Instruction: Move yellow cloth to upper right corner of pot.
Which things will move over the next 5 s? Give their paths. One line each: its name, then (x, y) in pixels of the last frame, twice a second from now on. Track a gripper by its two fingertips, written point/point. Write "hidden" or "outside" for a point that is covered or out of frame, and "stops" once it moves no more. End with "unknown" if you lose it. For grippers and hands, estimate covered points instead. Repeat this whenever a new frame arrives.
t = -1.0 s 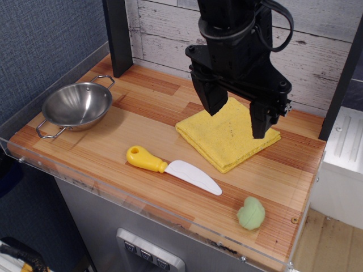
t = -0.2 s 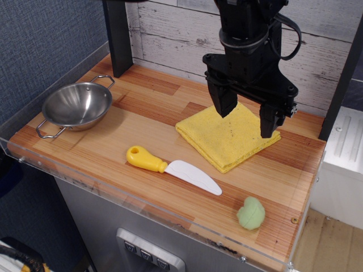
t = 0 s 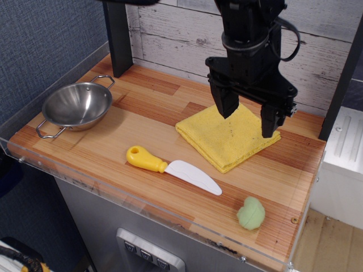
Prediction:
yellow cloth: (227, 134) (227, 134) (227, 134) (226, 134) (206, 131) (185, 124) (171, 110) (160, 101) (145, 99) (141, 102) (141, 102)
yellow-handled toy knife: (173, 169) (173, 169) (173, 169) (173, 169) (173, 169) (162, 167) (157, 165) stops
black robot gripper: (226, 118)/(267, 137) (207, 124)/(242, 142) (201, 128)/(233, 144) (201, 128)/(231, 144) (183, 128)/(213, 142) (162, 122)/(191, 135) (149, 110)/(178, 121) (138, 99)/(166, 108) (124, 98)/(150, 106) (122, 91)/(151, 98) (128, 74)/(160, 80)

